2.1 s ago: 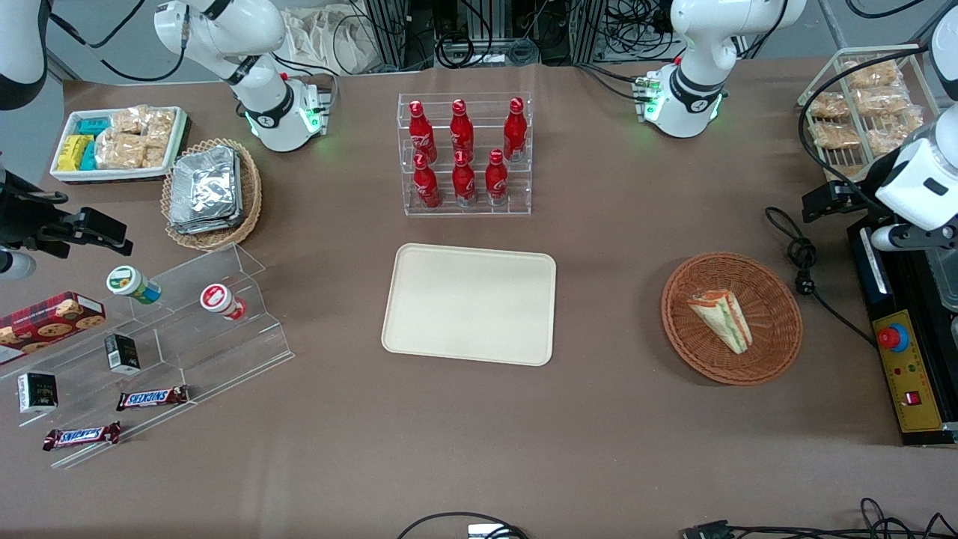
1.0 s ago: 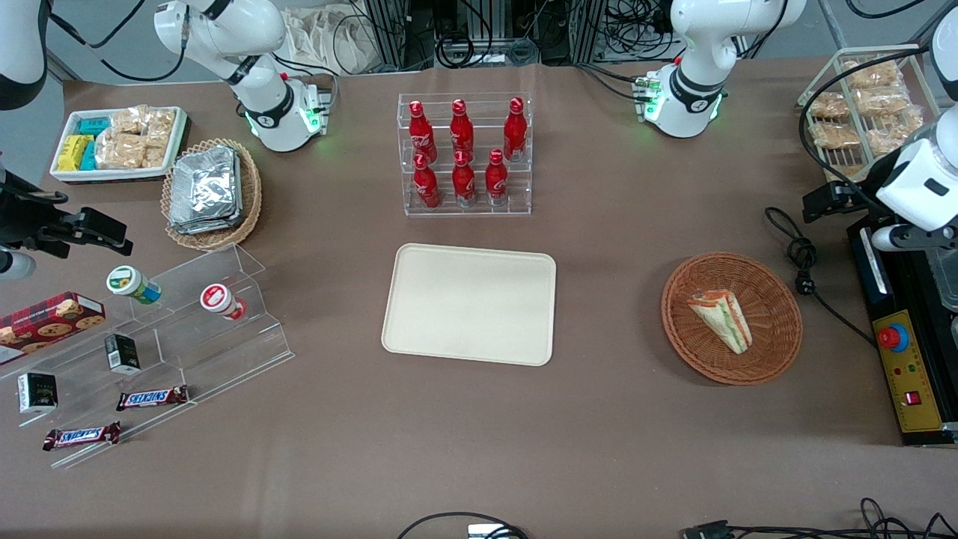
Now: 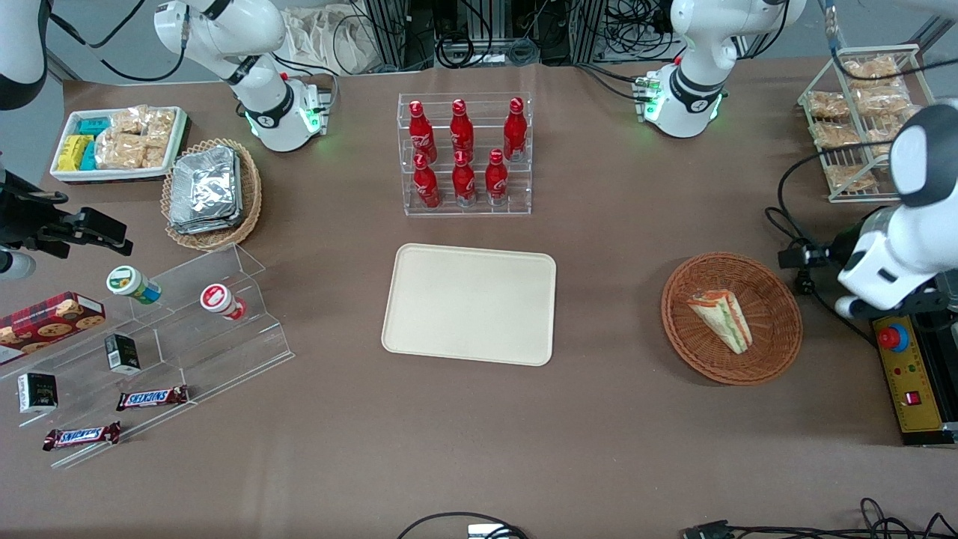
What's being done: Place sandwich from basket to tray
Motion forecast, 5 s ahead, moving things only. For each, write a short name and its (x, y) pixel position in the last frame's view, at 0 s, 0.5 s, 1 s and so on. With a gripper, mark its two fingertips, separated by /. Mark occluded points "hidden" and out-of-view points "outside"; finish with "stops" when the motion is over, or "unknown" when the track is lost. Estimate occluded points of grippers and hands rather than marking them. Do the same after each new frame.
wrapped triangular sandwich: (721, 319) (721, 319) (721, 319) (721, 319) (721, 319) (721, 319) (724, 319) (702, 315) (668, 309) (630, 299) hidden
gripper: (782, 263)/(834, 256) (756, 305)/(799, 292) (728, 323)/(761, 299) (718, 331)/(749, 307) (711, 330)/(742, 306) (706, 324)/(736, 301) (711, 318)/(727, 306) (732, 312)/(739, 308) (679, 304)/(687, 302) (608, 288)/(616, 288) (540, 281)/(548, 281)

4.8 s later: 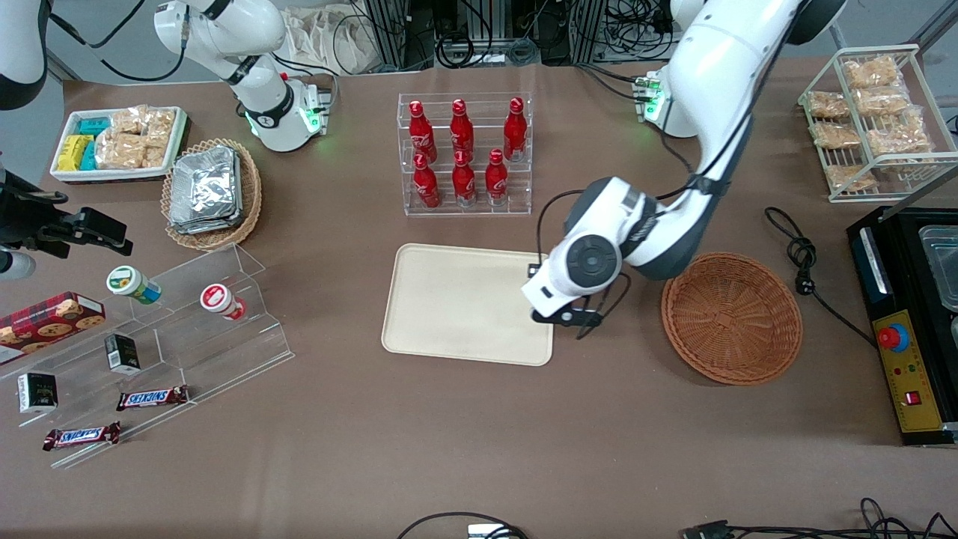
gripper: (551, 277)/(559, 277) (534, 290)/(541, 291) (524, 288)/(541, 289) (526, 310)/(568, 312) (624, 310)/(673, 305) (753, 267)/(810, 258) (792, 224)/(853, 215) (785, 220)/(845, 212) (820, 213)/(882, 205) (811, 218)/(871, 211) (811, 220)/(872, 213)

